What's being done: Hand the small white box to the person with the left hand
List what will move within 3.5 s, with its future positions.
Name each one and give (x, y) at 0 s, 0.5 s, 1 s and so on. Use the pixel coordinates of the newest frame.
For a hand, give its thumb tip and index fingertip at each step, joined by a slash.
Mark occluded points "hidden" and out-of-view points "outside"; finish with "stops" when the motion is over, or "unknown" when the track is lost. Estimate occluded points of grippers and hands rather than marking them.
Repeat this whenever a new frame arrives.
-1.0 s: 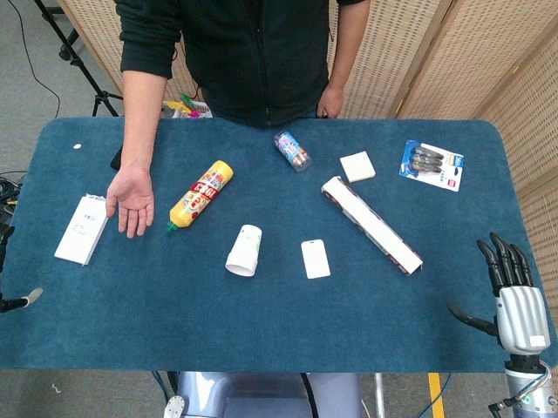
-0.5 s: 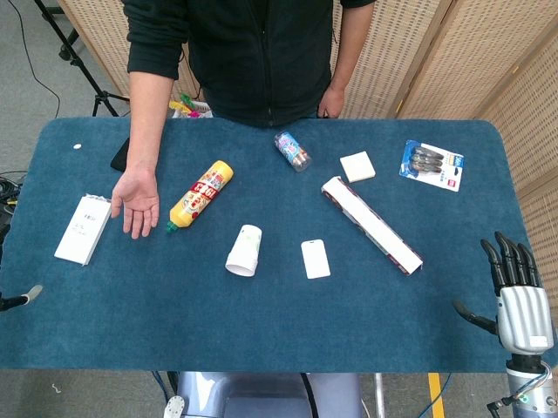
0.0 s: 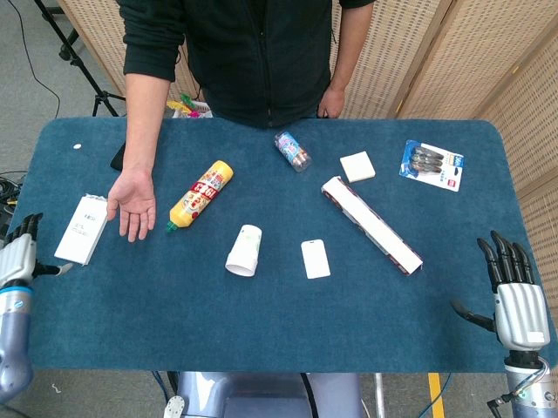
small white box: (83, 230) (83, 230) (84, 229) (73, 219) (55, 199) (81, 202) (114, 206) (116, 203)
left robot hand: (71, 265)/(42, 214) (88, 253)/(60, 207) (98, 246)/(73, 210) (89, 234)/(69, 214) (71, 223)/(54, 209) (83, 230)/(74, 213) (106, 232)/(107, 212) (104, 228)/(109, 186)
right robot hand: (451, 301)/(479, 239) (449, 303)/(475, 240) (450, 303)/(476, 240) (449, 304)/(474, 241) (446, 306)/(468, 242) stops

